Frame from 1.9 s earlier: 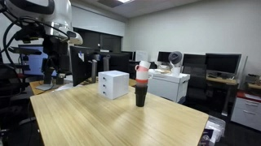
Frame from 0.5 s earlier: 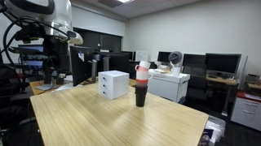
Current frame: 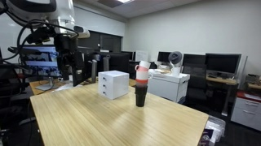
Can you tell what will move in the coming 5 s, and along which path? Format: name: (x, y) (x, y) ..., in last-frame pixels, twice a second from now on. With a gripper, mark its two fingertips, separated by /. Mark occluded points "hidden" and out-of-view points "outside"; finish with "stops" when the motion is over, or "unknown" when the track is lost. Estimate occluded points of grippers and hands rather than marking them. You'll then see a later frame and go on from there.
gripper: (78, 80)/(67, 81) (101, 76)/(89, 76) (117, 73)/(106, 74) (122, 74)/(111, 74) (128, 71)/(117, 72) (138, 66)/(127, 65) (143, 63)/(134, 62) (146, 63)/(136, 61) (149, 65)/(138, 63) (151, 66)/(140, 64) (149, 67)/(141, 66)

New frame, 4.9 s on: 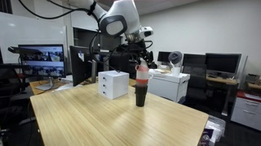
white mug: (143, 66) (143, 65) (143, 63) (144, 61) (142, 59) (137, 56) (131, 54) (124, 65) (131, 76) (139, 87) (140, 89)
pink mug: (142, 71) (142, 70) (142, 69) (143, 67) (142, 65) (137, 62) (131, 60) (123, 70) (130, 84) (136, 97) (137, 98)
gripper: (149, 67)/(141, 66) (148, 66)/(140, 65) (148, 59)/(140, 59) (149, 61)/(140, 61) (149, 59)/(141, 59) (146, 51)/(138, 51) (136, 54)/(128, 54) (128, 64)/(120, 63) (128, 76)/(122, 76) (144, 87)/(139, 85) (165, 103)/(158, 96)

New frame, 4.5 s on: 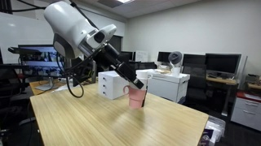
white mug: (139, 87) (140, 88) (141, 90) (141, 91) (136, 84) (131, 82) (125, 89) (121, 94) (118, 101) (116, 105) (115, 107)
pink mug: (136, 97) (137, 98) (138, 99) (139, 100) (134, 93) (129, 91) (123, 98) (119, 103) (117, 110) (115, 115) (115, 116)
gripper: (142, 86)/(136, 84) (166, 102)/(159, 96) (143, 98)/(139, 94) (144, 91)/(140, 89) (136, 86)/(135, 84) (132, 79)/(132, 76) (124, 90)/(126, 86) (119, 96)/(123, 91) (116, 103)/(120, 98) (114, 105)/(119, 98) (120, 96)/(123, 90)

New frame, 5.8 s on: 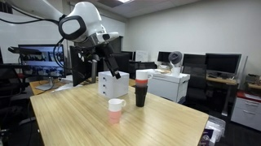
gripper: (119, 79)/(115, 76) (119, 62)/(112, 65) (126, 59)/(115, 61) (130, 62)/(118, 62) (130, 64)/(117, 64) (133, 63)/(120, 64) (134, 64)/(121, 65) (140, 66)/(127, 66) (147, 67)/(134, 67) (150, 69)/(137, 69) (152, 71)/(139, 70)

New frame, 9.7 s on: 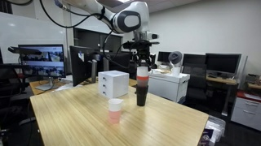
white mug: (143, 73) (143, 72) (144, 70) (145, 65) (147, 62) (149, 64) (149, 83) (144, 97) (140, 101) (138, 104) (138, 105)
red cup: (142, 82) (143, 81) (144, 79) (145, 74) (147, 72) (149, 74) (148, 94) (142, 109) (139, 113) (137, 116) (137, 117)
gripper: (149, 71)/(141, 70) (149, 70)/(141, 69) (150, 68)/(142, 67) (151, 64)/(143, 63) (152, 56)/(143, 56) (157, 59)/(148, 59) (158, 81)/(148, 79) (153, 95)/(144, 91) (148, 102)/(139, 98) (147, 100)/(136, 95) (145, 100)/(132, 94)

